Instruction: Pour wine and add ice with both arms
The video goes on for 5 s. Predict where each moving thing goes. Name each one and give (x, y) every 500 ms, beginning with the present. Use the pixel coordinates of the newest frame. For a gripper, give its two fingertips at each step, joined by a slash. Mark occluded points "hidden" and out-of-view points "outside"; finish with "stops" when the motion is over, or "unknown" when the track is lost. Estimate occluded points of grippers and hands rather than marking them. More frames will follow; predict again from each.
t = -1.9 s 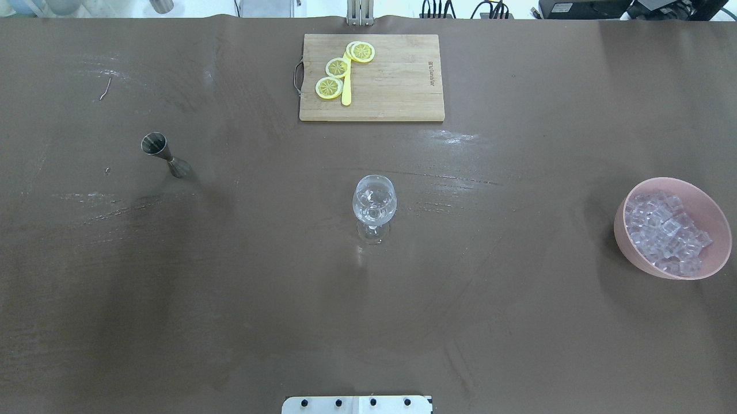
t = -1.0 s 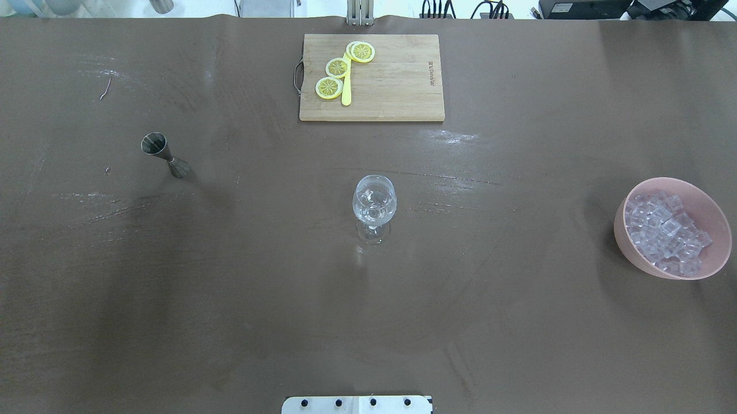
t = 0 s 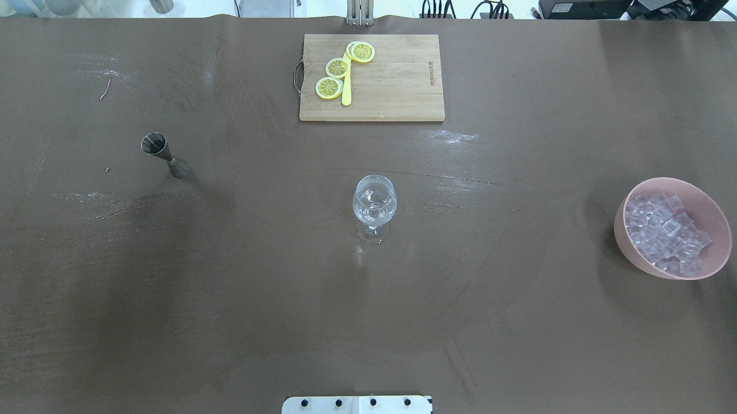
robot's left gripper: outside outside outside outside outside/(18, 123) (65, 108)/(87, 139) (97, 120)/(116, 151) (120, 130)/(141, 160) (133, 144)/(154, 172) (143, 151)/(165, 176) (152, 156)/(175, 180)

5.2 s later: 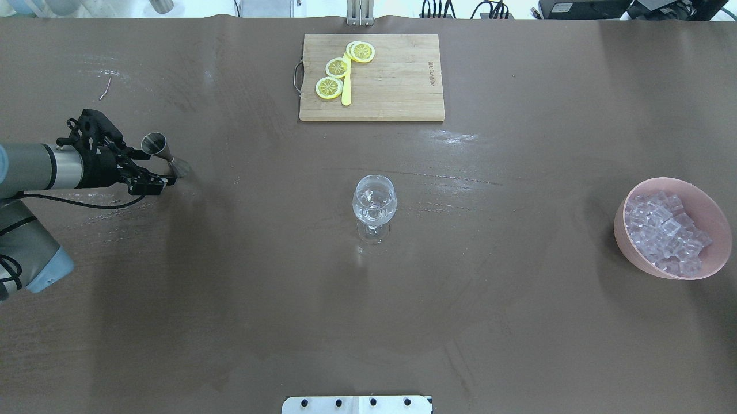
robot's left gripper: (153, 155)/(176, 179) (154, 155)/(176, 179) (156, 155)/(181, 177) (158, 156)/(182, 177) (163, 156)/(183, 175) stops

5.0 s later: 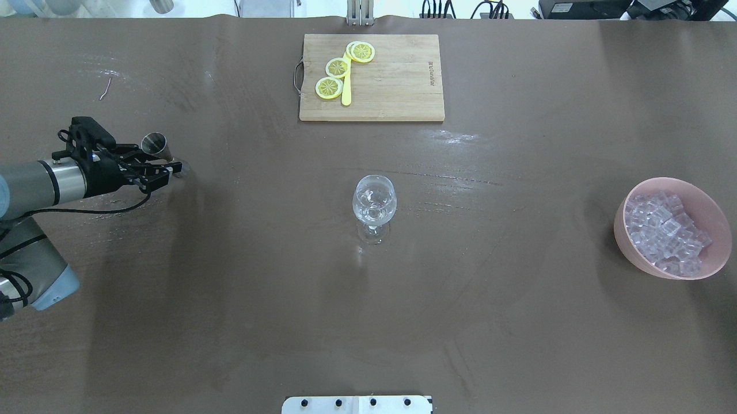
steel jigger: (166, 155) (166, 155) (166, 155) (165, 155) (165, 154) (165, 154) (166, 153) (172, 148) (186, 139) (196, 133) (248, 150)
robot's left gripper: (167, 154)/(181, 166) (168, 154)/(181, 165) (167, 153)/(180, 164) (167, 150)/(179, 160) (167, 151)/(179, 161) (170, 154)/(178, 159) (172, 153)/(177, 158) (175, 151)/(180, 155) (190, 142)/(196, 147) (212, 134)/(217, 139) (254, 153)/(259, 160)

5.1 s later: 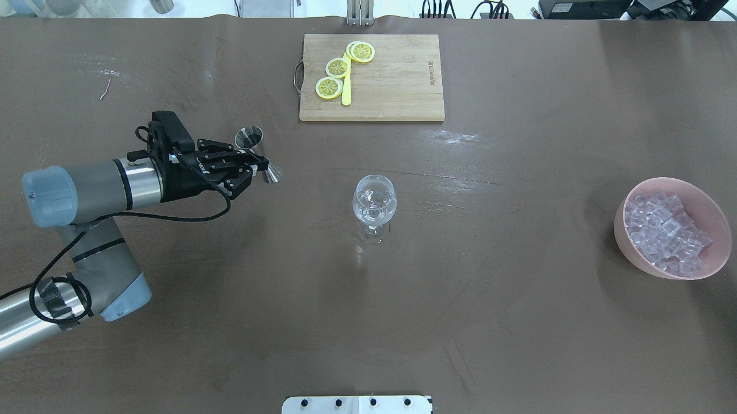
steel jigger: (258, 154) (270, 157) (300, 171) (322, 181) (334, 186) (337, 184) hidden (343, 175) (344, 173) (352, 172) hidden
robot's left gripper: (261, 156)/(266, 162) (281, 162)/(287, 169) (296, 175)/(302, 182) (320, 193)/(326, 200) (325, 197)/(331, 205) (325, 195)/(331, 203) (325, 189)/(331, 198) (323, 183)/(329, 191) (318, 172)/(324, 182) (313, 167)/(319, 176) (318, 166)/(323, 176)

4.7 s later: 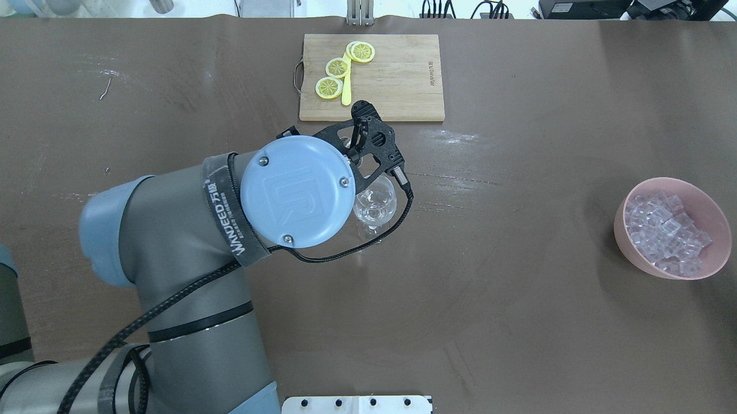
robot's left gripper: (314, 167)/(320, 177) (320, 165)/(325, 175) (325, 172)/(330, 182) (317, 176)/(321, 186) (312, 174)/(316, 184) (324, 171)/(328, 181) (325, 170)/(329, 180) (330, 168)/(334, 179) (334, 167)/(339, 178) (334, 159)/(339, 169) (309, 143)/(315, 152)

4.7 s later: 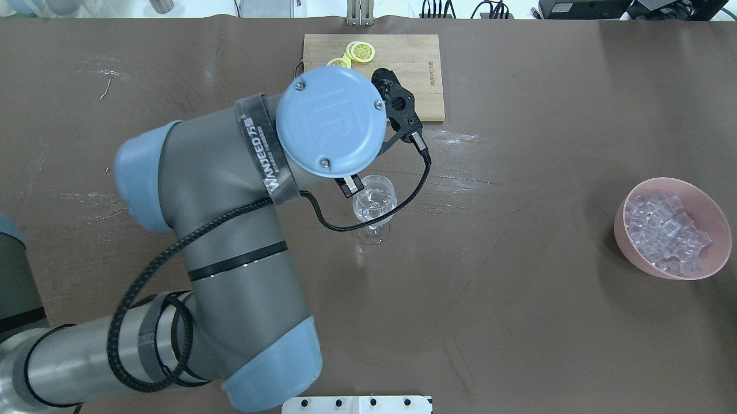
steel jigger: hidden hidden (256, 121) (199, 123) (152, 124) (123, 127) (106, 139) (95, 130) (89, 122) (83, 122) (81, 135)
robot's left gripper: (327, 152)/(333, 161) (298, 143)/(304, 151) (250, 136)/(255, 144) (196, 133)/(201, 140) (144, 128)/(149, 135) (116, 136)/(122, 142) (106, 148)/(111, 152) (100, 135)/(105, 139) (90, 123)/(96, 127) (85, 130)/(91, 135) (83, 137)/(89, 142)

